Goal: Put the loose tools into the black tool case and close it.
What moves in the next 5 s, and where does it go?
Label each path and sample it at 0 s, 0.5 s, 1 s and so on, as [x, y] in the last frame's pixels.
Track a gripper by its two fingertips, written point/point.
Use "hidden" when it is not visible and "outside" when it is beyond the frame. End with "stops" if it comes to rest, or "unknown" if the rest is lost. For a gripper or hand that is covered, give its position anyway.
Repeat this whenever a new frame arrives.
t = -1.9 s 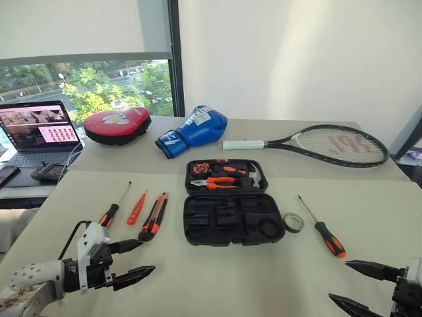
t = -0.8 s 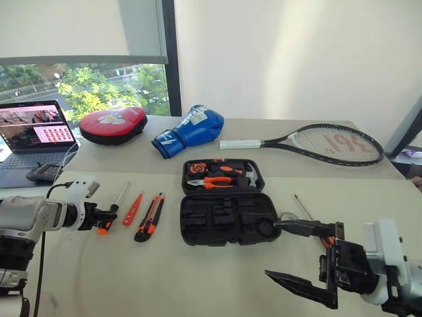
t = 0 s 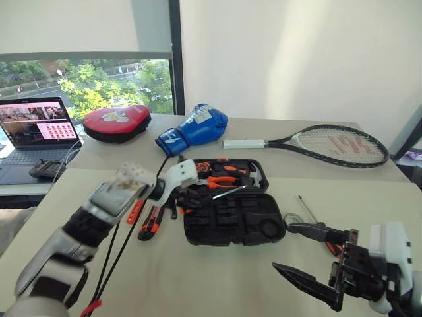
black and orange screwdriver: [211, 199] [218, 201] [219, 200] [219, 198] [220, 199] [221, 202] [216, 200] stops
black and orange screwdriver: [324, 230] [326, 230] [326, 230] [327, 231] [328, 232] [327, 233] [322, 229] [322, 229] [273, 205] [239, 201] [234, 206]
left gripper: [207, 199]/[204, 205] [212, 199]/[210, 205] [213, 199]/[210, 205] [216, 182]/[214, 193] [219, 180]/[218, 188] [216, 195]/[215, 200] [223, 198]/[226, 207] [217, 207]/[221, 231] [194, 202]/[197, 231] [174, 203]/[175, 229] [167, 207]/[168, 234]
right gripper: [288, 226]/[272, 264] [295, 228]/[276, 265] [318, 215]/[301, 249] [329, 210]/[314, 244] [327, 209]/[308, 239] [323, 207]/[299, 230] [347, 209]/[317, 222] [337, 226]/[320, 233] [283, 207]/[278, 214] [253, 198]/[250, 207] [249, 202]/[246, 210]

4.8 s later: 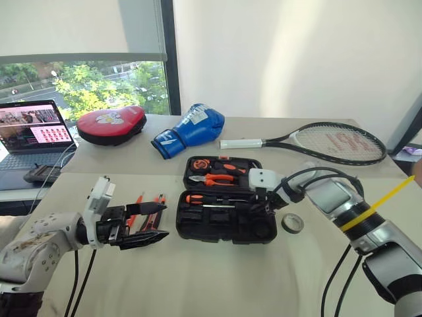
orange voltage tester pen: [134, 210] [131, 211] [129, 212] [129, 213] [129, 213] [128, 213] [129, 213] [130, 213] [131, 208] [164, 195] [190, 192]
black tool case: [225, 201] [221, 201] [218, 201] [218, 201] [218, 202] [217, 202] [216, 203] [218, 204] [222, 204] [225, 204] [226, 204]
left gripper: [167, 207]/[169, 233] [165, 208]/[168, 234] [163, 209]/[167, 236] [161, 211]/[165, 238] [161, 211]/[164, 238] [162, 206]/[167, 231] [163, 204]/[169, 227] [144, 209]/[149, 219] [127, 213]/[131, 216] [150, 200]/[153, 205] [172, 193]/[173, 200]
right gripper: [251, 203]/[248, 211] [247, 202]/[244, 209] [244, 201]/[242, 209] [244, 201]/[242, 209] [241, 201]/[239, 212] [234, 198]/[232, 207] [231, 203]/[229, 210] [234, 205]/[228, 227] [243, 208]/[235, 246] [252, 213]/[242, 251] [260, 216]/[248, 253]

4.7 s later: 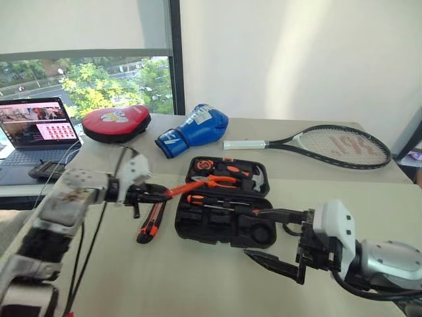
orange voltage tester pen: [186, 188] [193, 196] [200, 204] [205, 209] [209, 210] [210, 210] [210, 209] [207, 210] [208, 211] [211, 212] [212, 212]
left gripper: [167, 190]/[169, 197] [175, 195]/[176, 202] [184, 200]/[183, 207] [189, 204]/[187, 210] [193, 205]/[191, 212] [194, 205]/[192, 212] [194, 205]/[193, 211] [188, 190]/[187, 200] [206, 194]/[203, 200] [207, 209]/[208, 214] [212, 191]/[212, 196]
right gripper: [255, 213]/[243, 250] [264, 218]/[251, 255] [274, 222]/[259, 259] [280, 225]/[264, 262] [281, 226]/[264, 263] [282, 227]/[265, 263] [282, 226]/[265, 262] [283, 227]/[267, 264] [282, 222]/[265, 259] stops

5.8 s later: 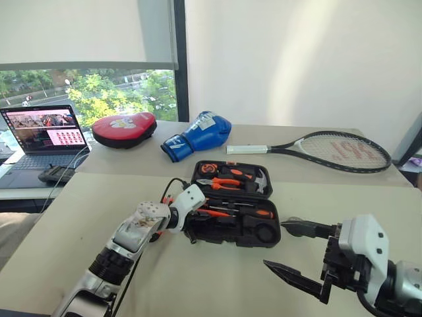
orange and black utility knife: [160, 219] [155, 218] [156, 218] [156, 215] [198, 214] [224, 219] [221, 225] [219, 228] [217, 230] stops
left gripper: [208, 211]/[210, 216] [196, 198]/[195, 202] [168, 200]/[168, 204] [155, 218]/[164, 219] [186, 215]/[194, 224] [214, 211]/[218, 224] [219, 207]/[221, 217] [222, 212]/[223, 218] [216, 217]/[217, 222] [210, 222]/[210, 227] [211, 212]/[209, 224]
right gripper: [280, 224]/[263, 261] [277, 221]/[259, 259] [272, 219]/[255, 258] [272, 220]/[257, 260] [277, 220]/[261, 259] [283, 222]/[266, 259] [290, 224]/[272, 262] [294, 225]/[275, 262] [295, 222]/[275, 257] [295, 219]/[276, 251] [297, 218]/[279, 243]

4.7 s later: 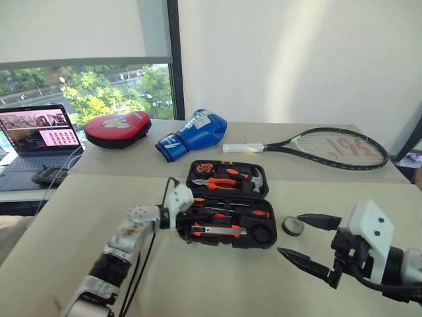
roll of black tape: [293, 226] [294, 226] [295, 226] [293, 225] [262, 230] stops
left gripper: [216, 211]/[213, 216] [208, 213]/[207, 229] [199, 215]/[201, 242] [189, 216]/[191, 245] [187, 209]/[191, 236] [189, 207]/[193, 233] [193, 214]/[197, 234] [200, 221]/[202, 230] [208, 221]/[208, 226] [204, 185]/[202, 188] [196, 165]/[195, 169]
right gripper: [297, 217]/[277, 248] [296, 218]/[281, 240] [296, 220]/[285, 232] [295, 223]/[287, 230] [262, 229]/[253, 239] [263, 228]/[255, 238] [261, 214]/[249, 233] [261, 213]/[247, 234] [263, 220]/[249, 240] [272, 200]/[254, 216] [271, 177]/[261, 185]

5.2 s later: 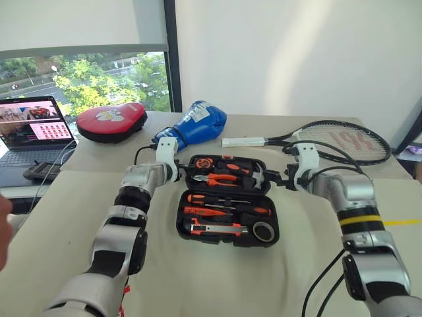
black and orange screwdriver: [218, 200] [218, 207] [218, 216] [218, 223] hidden hidden hidden hidden hidden hidden hidden
black and orange screwdriver: [240, 209] [241, 218] [242, 229] [243, 237] hidden hidden hidden hidden hidden hidden hidden
orange voltage tester pen: [206, 211] [207, 219] [206, 228] [206, 236] hidden hidden hidden hidden hidden hidden hidden
orange and black utility knife: [214, 228] [214, 237] [213, 248] [212, 257] hidden hidden hidden hidden hidden hidden hidden
roll of black tape: [264, 232] [265, 243] [265, 257] [266, 268] hidden hidden hidden hidden hidden hidden hidden
black tool case: [228, 203] [230, 211] [231, 221] [231, 232] [228, 252] [222, 251] [213, 226] [204, 202] stops
left gripper: [194, 168]/[194, 172] [190, 175]/[190, 180] [185, 184]/[185, 189] [178, 193]/[178, 198] [164, 198]/[167, 206] [168, 196]/[170, 203] [180, 195]/[182, 208] [192, 195]/[194, 212] [198, 204]/[198, 225] [198, 208]/[199, 228] [198, 209]/[198, 228]
right gripper: [266, 172]/[263, 175] [274, 186]/[272, 190] [285, 201]/[282, 206] [293, 213]/[289, 218] outside outside outside [253, 206]/[245, 217] [242, 217]/[230, 229] [241, 216]/[228, 226] [239, 217]/[227, 226]

